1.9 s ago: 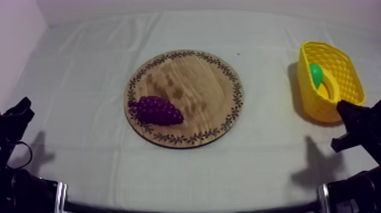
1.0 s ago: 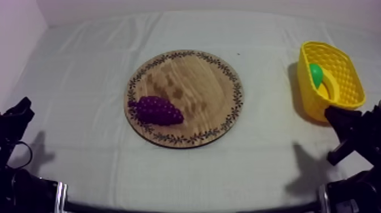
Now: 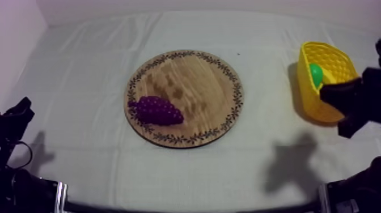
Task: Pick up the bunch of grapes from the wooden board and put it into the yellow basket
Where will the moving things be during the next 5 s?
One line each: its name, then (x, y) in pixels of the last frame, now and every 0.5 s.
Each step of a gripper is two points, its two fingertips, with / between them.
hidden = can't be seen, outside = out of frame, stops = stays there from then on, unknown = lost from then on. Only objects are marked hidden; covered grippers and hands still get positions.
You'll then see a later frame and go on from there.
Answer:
purple grape bunch: (157, 111) (157, 111) (157, 111) (157, 111) (157, 111) (157, 111) (157, 111) (158, 109) (159, 106) (160, 103) (158, 90)
robot's right gripper: (326, 93)/(326, 93) (302, 51)/(302, 51) (250, 49)/(250, 49) (187, 57)/(187, 57) (173, 75)/(178, 48) (171, 99)/(181, 49) (170, 114)/(179, 70) (163, 128)/(171, 89) (156, 124)/(165, 88) (158, 113)/(166, 89) (159, 111)/(165, 89)

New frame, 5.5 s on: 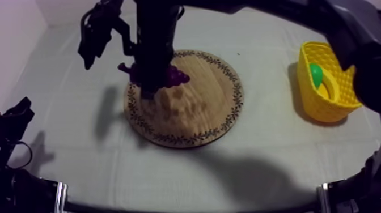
purple grape bunch: (156, 75) (201, 58) (245, 41) (299, 38) (324, 47) (329, 66) (328, 89) (324, 95) stops
robot's right gripper: (153, 86)/(161, 61) (172, 72)/(183, 45) (237, 49)/(253, 33) (293, 36)/(311, 28) (329, 46)/(348, 43) (329, 63)/(347, 60) (322, 73)/(350, 70) (333, 58)/(356, 55) (338, 54)/(348, 53) (342, 59)/(342, 59) (332, 80)/(333, 79)

